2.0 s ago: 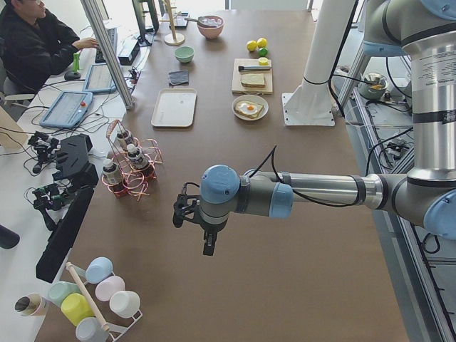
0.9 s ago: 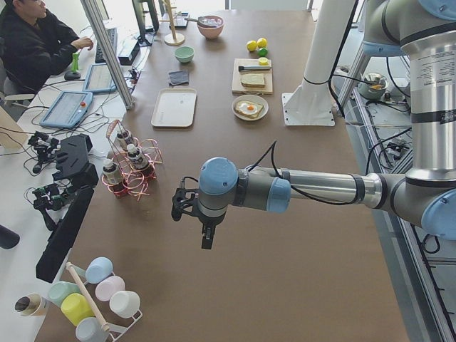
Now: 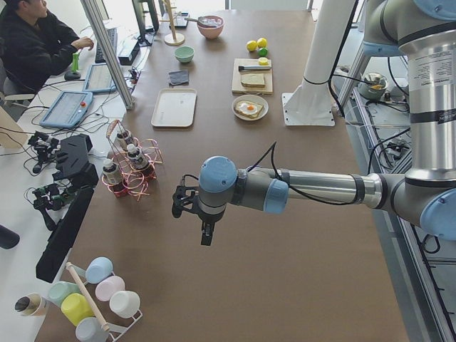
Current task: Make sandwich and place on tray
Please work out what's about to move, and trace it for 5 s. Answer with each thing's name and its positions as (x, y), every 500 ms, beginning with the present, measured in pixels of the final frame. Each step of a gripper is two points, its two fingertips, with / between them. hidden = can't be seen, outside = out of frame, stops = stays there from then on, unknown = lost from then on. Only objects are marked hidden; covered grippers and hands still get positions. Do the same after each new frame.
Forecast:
robot's left gripper: (206, 240)/(209, 214) (206, 239)/(209, 214) (205, 238)/(209, 213) (205, 236)/(211, 211) (204, 234)/(210, 209) (198, 223)/(206, 200) (196, 203)/(204, 179) (198, 180)/(202, 157) (202, 158)/(203, 135) (211, 139)/(211, 119) (221, 126)/(219, 107)
robot's right gripper: (230, 1)/outside (230, 1)/outside (230, 1)/outside outside (229, 1)/outside (227, 2)/outside (222, 6)/(218, 1) (219, 12)/(217, 10) (220, 19)/(219, 18) (223, 25)/(224, 26) (226, 32)/(228, 34)

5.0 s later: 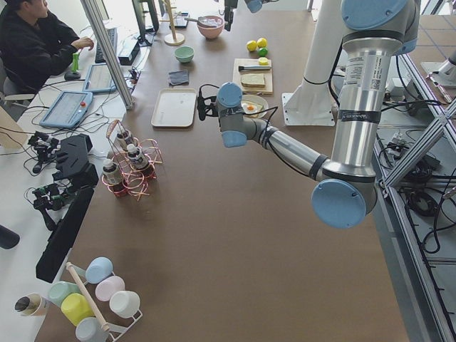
robot's left gripper: (221, 126)/(219, 107) (234, 118)/(232, 98) (241, 108)/(239, 89) (241, 107)/(239, 88) (241, 108)/(239, 89) (241, 110)/(238, 91) (240, 110)/(238, 91) (240, 110)/(237, 91) stops
robot's right gripper: (226, 32)/(228, 34) (228, 42)/(231, 44) (231, 48)/(234, 49) (238, 57)/(241, 57) (245, 64)/(247, 62) (248, 71)/(249, 69) (250, 74)/(251, 72) (251, 77)/(252, 74) (251, 78)/(252, 77) (250, 77)/(250, 77) (246, 70)/(246, 70)

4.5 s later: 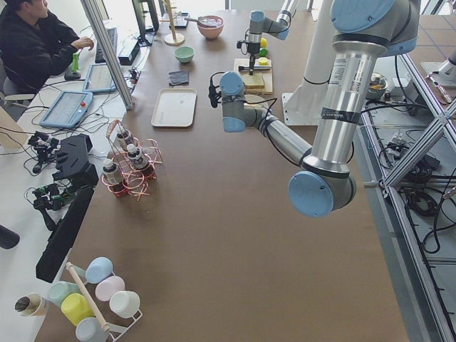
plain bread slice: (252, 81) (247, 77) (243, 76) (245, 84) (247, 92) (250, 96) (251, 98) (251, 100) stops
robot's right gripper: (250, 77)/(250, 76) (245, 70)/(246, 70) (241, 70)/(241, 70) (240, 77)/(240, 77) (245, 87)/(245, 87) (247, 91)/(247, 91) (250, 95)/(250, 95) (250, 97)/(250, 97) (250, 98)/(250, 98) (247, 95)/(249, 94) (239, 87)/(241, 87)

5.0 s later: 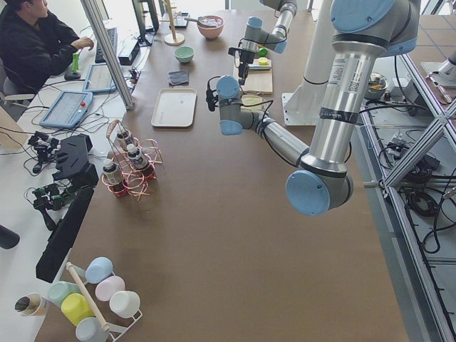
robot's left gripper: (236, 114)/(233, 96) (235, 113)/(233, 95) (240, 113)/(237, 95) (250, 115)/(248, 97) (260, 117)/(258, 100) (256, 119)/(255, 102) (253, 125)/(253, 110) (251, 125)/(251, 113) (250, 122)/(250, 115) stops
robot's right gripper: (239, 87)/(241, 87) (228, 76)/(232, 76) (220, 65)/(225, 67) (229, 60)/(233, 62) stops

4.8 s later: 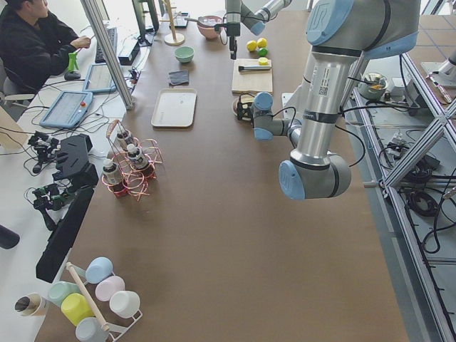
plain bread slice: (250, 103) (250, 101) (249, 99) (244, 97) (233, 95) (223, 93) (207, 93) (191, 94) (183, 96) (177, 98) (176, 99)
round beige plate: (250, 108) (250, 105) (249, 103) (244, 101) (234, 99) (224, 97) (208, 97) (193, 97) (184, 99) (178, 100) (177, 101)
bread slice with fried egg: (249, 108) (248, 106) (248, 104) (243, 102) (233, 100) (223, 98) (207, 98) (192, 99) (184, 100) (178, 102) (177, 103)
robot's left gripper: (251, 123)/(251, 117) (251, 120)/(251, 120) (250, 120)/(250, 120) (246, 115)/(246, 114) (239, 109)/(239, 109) (227, 110)/(227, 110) (209, 110)/(209, 110) (201, 109)/(201, 109) (195, 110)/(195, 109) (187, 111)/(187, 111) (182, 112)/(182, 111)
robot's right gripper: (232, 61)/(234, 62) (232, 61)/(233, 62) (232, 61)/(233, 62) (231, 61)/(233, 62) (229, 61)/(231, 61) (229, 60)/(230, 61) (228, 59)/(230, 60) (220, 58)/(222, 59) (211, 55)/(214, 56) (203, 52)/(207, 54) (196, 54)/(201, 57)

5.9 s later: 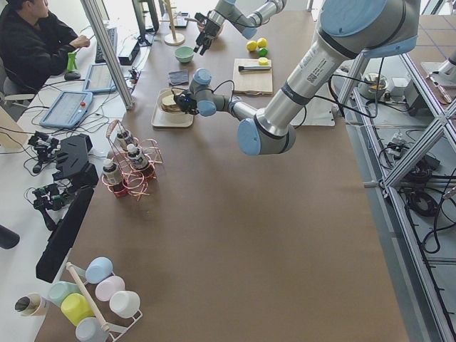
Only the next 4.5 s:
robot's left gripper: (186, 114)/(186, 113) (187, 117)/(183, 111) (186, 118)/(178, 104) (188, 120)/(180, 106) (196, 115)/(188, 101) (199, 115)/(191, 100) (191, 127)/(187, 110) (180, 157)/(180, 139) (189, 185)/(190, 166) (211, 214)/(211, 192)
robot's right gripper: (195, 54)/(200, 57) (195, 54)/(200, 57) (194, 54)/(200, 56) (194, 51)/(200, 55) (193, 46)/(198, 49) (191, 38)/(196, 40) (195, 28)/(198, 26) (203, 17)/(204, 11) (211, 7)/outside (220, 3)/outside

